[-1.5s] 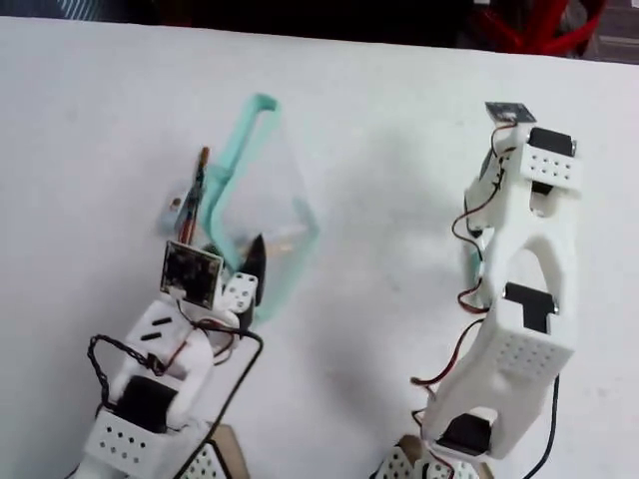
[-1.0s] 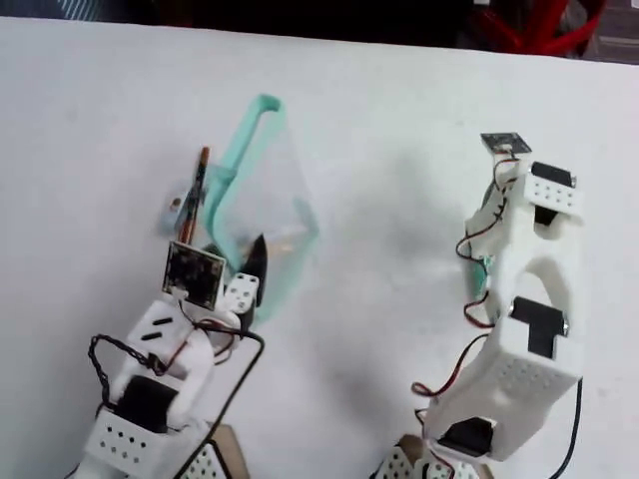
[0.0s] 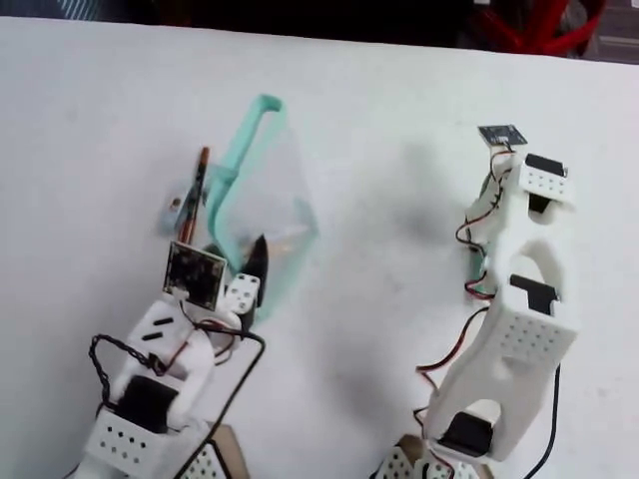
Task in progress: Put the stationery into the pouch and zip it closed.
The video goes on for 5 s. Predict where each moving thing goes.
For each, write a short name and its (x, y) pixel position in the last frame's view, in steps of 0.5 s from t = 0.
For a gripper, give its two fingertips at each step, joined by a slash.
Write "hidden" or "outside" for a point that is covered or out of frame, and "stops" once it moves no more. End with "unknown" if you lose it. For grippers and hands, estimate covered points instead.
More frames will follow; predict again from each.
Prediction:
translucent pouch with teal zipper: (262, 210) (263, 210) (264, 210) (265, 211) (276, 212) (286, 214) stops
green and white glue stick: (483, 253) (482, 252) (481, 251) (480, 249) (418, 211) (363, 176) (340, 151) (317, 126) (307, 130) (304, 155) hidden
left gripper: (242, 230)/(263, 235) (243, 230)/(264, 235) (244, 230)/(265, 235) (245, 231)/(266, 236) (272, 243)/(293, 253) (295, 253)/(315, 268) stops
right gripper: (473, 237)/(498, 241) (472, 232)/(497, 234) (471, 227)/(496, 227) (469, 222)/(495, 221) (396, 174)/(425, 162) (333, 132)/(363, 111) (309, 113)/(338, 94) (285, 94)/(313, 76) (277, 101)/(304, 83) (278, 117)/(315, 96) (297, 116)/(346, 101)

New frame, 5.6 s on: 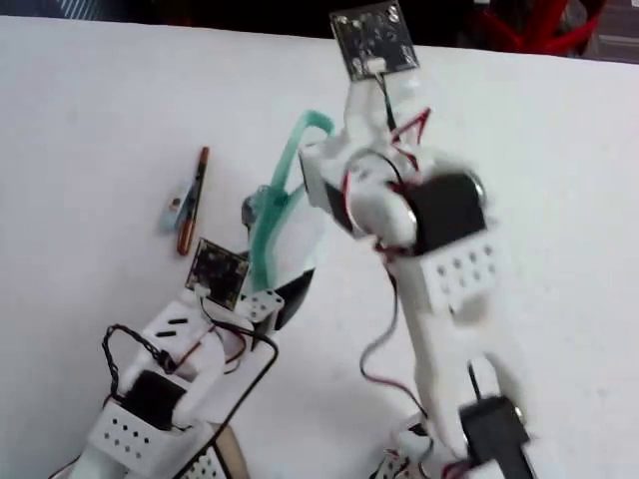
translucent pouch with teal zipper: (287, 214) (290, 214) (321, 207) (364, 193) (351, 196) (336, 214) (343, 219) (365, 196) (373, 186) (377, 192) (379, 202)
left gripper: (295, 253)/(315, 268) (295, 253)/(315, 269) (275, 255)/(319, 284) (222, 248)/(301, 282) (195, 222)/(280, 242) (216, 206)/(298, 233) (225, 209)/(305, 238) (227, 213)/(305, 242) (228, 216)/(305, 245) (228, 219)/(306, 249) (229, 221)/(306, 253)
right gripper: (319, 165)/(366, 151) (300, 190)/(345, 174) (328, 194)/(346, 181) (381, 183)/(392, 169) (362, 188)/(370, 172) (329, 202)/(335, 185) (344, 204)/(350, 187) (378, 180)/(388, 165) (390, 175)/(402, 162) (394, 181)/(405, 168) (395, 189)/(406, 175)

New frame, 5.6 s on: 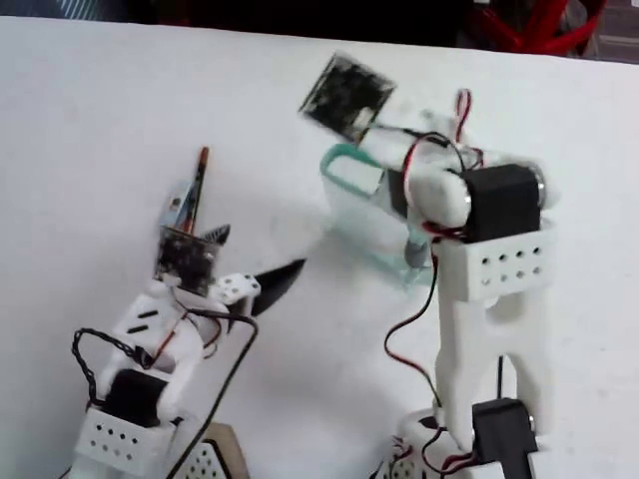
translucent pouch with teal zipper: (382, 215) (318, 249) (323, 249) (303, 262) (305, 250) (308, 238) (304, 232) (298, 227) (301, 233) (318, 253) (323, 261)
left gripper: (230, 225)/(307, 258) (250, 233)/(323, 281) (258, 233)/(323, 301) (228, 215)/(297, 279) (251, 228)/(297, 270) (274, 242)/(297, 260) (275, 241)/(293, 255) (270, 237)/(288, 250) (275, 242)/(290, 255) (293, 262)/(305, 275) (299, 269)/(309, 282)
right gripper: (397, 200)/(406, 184) (321, 231)/(324, 214) (323, 230)/(326, 214) (307, 258)/(301, 242) (302, 248)/(299, 229) (297, 237)/(297, 217) (340, 226)/(361, 193) (395, 216)/(441, 167) (415, 216)/(479, 158) (383, 231)/(453, 175) (361, 232)/(425, 167)

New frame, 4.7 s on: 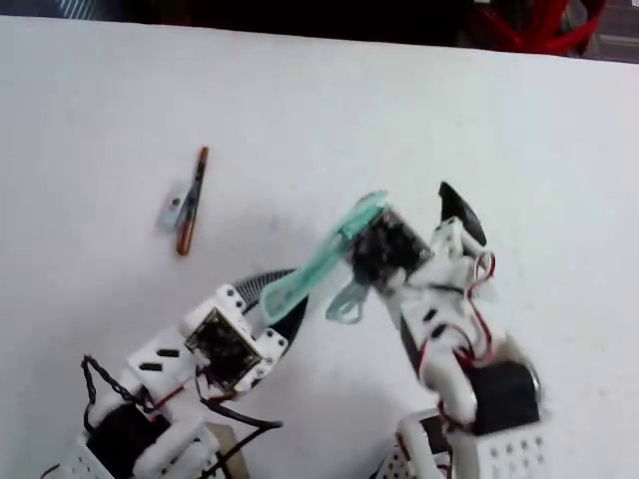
translucent pouch with teal zipper: (324, 261) (321, 260) (318, 262) (314, 260) (306, 258) (293, 263) (281, 268) (273, 271) (273, 271) (282, 254) (293, 233)
left gripper: (301, 269)/(310, 282) (297, 269)/(308, 282) (296, 270)/(307, 283) (281, 262)/(308, 280) (261, 252)/(304, 273) (241, 245)/(294, 266) (221, 238)/(284, 259) (208, 234)/(279, 253) (207, 234)/(281, 248) (165, 219)/(246, 231) (113, 201)/(202, 209)
right gripper: (370, 237)/(442, 182) (354, 229)/(413, 157) (343, 240)/(374, 164) (342, 242)/(353, 197) (338, 240)/(345, 218) (328, 251)/(336, 231) (319, 263)/(328, 243) (311, 267)/(322, 249) (306, 261)/(322, 244) (312, 251)/(328, 238) (320, 242)/(337, 232)

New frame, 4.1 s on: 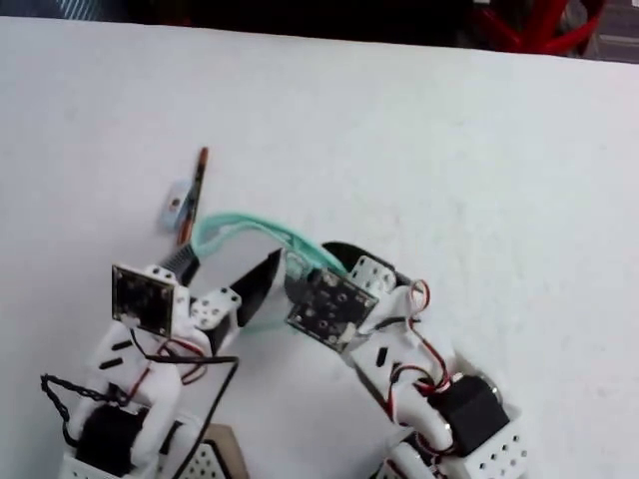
translucent pouch with teal zipper: (273, 271) (284, 250) (295, 228) (299, 218) stops
left gripper: (207, 234)/(282, 247) (155, 215)/(237, 226) (103, 197)/(193, 205) (92, 193)/(178, 198) (110, 198)/(183, 201) (127, 203)/(187, 203) (136, 204)/(189, 204) (144, 204)/(190, 204) (151, 205)/(192, 205) (156, 205)/(188, 205) (158, 202)/(182, 205)
right gripper: (305, 259)/(321, 243) (313, 249)/(330, 237) (322, 240)/(339, 231) (325, 234)/(342, 227) (324, 232)/(342, 224) stops

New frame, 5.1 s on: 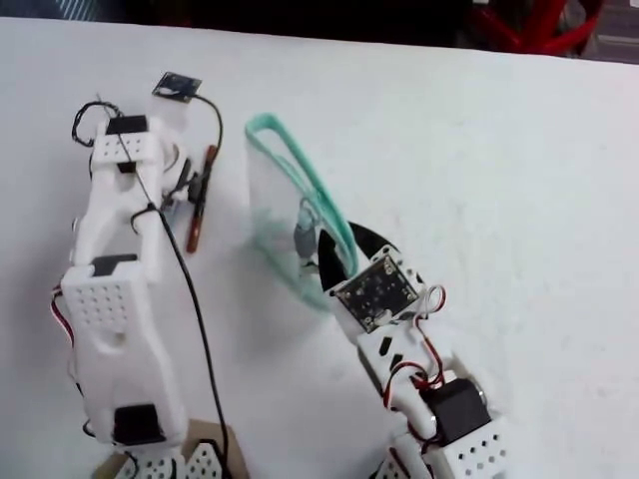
light blue eraser: (171, 206) hidden hidden hidden hidden (280, 131) (283, 111) (292, 114) hidden hidden hidden
left gripper: (159, 202)/(181, 205) (145, 179)/(167, 182) (144, 159)/(166, 162) (192, 145)/(217, 151) (240, 131)/(268, 140) (271, 114)/(299, 125) (275, 94)/(301, 103) (285, 97)/(309, 106) (242, 109)/(277, 112) (199, 121)/(246, 119) (157, 133)/(215, 126)

